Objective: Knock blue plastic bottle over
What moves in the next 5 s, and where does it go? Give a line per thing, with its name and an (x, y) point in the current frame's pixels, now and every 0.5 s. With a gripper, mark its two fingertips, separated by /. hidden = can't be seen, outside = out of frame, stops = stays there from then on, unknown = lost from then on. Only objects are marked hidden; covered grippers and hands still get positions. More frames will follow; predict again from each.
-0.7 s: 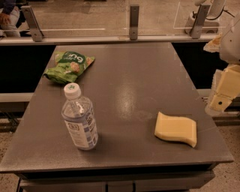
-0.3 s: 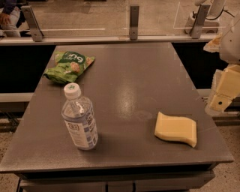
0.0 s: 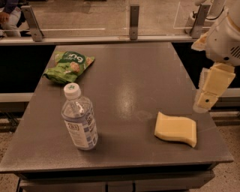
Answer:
clear plastic water bottle with blue label: (80, 119) (80, 119) (80, 119) (80, 119) (80, 119) (80, 119) (80, 119) (80, 118) (79, 116) (76, 109) (75, 106)
white robot gripper with yellow fingers: (198, 109)/(193, 47) (151, 107)/(143, 44) (136, 109)/(125, 46) (132, 119)/(122, 57) (121, 144)/(117, 79) (107, 153)/(98, 83) (96, 148)/(90, 79) (84, 140)/(83, 78) (78, 133)/(77, 85) (73, 123)/(77, 91) (72, 119)/(76, 90)

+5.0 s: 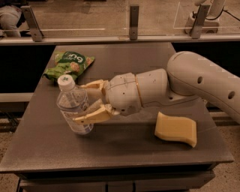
clear plastic water bottle with blue label: (75, 106) (71, 80) (70, 75) (71, 79) (72, 83) (69, 93) (65, 102) (60, 108) (56, 109) (54, 111) (54, 109)
white robot gripper with yellow fingers: (72, 119)/(76, 90) (70, 96)/(72, 64) (71, 90)/(71, 59) (72, 92)/(72, 63) (74, 94)/(72, 68) (69, 102)/(68, 77) (64, 111)/(64, 87) (57, 117)/(57, 94) (52, 119)/(52, 96) (49, 122)/(50, 97) (53, 118)/(55, 88)

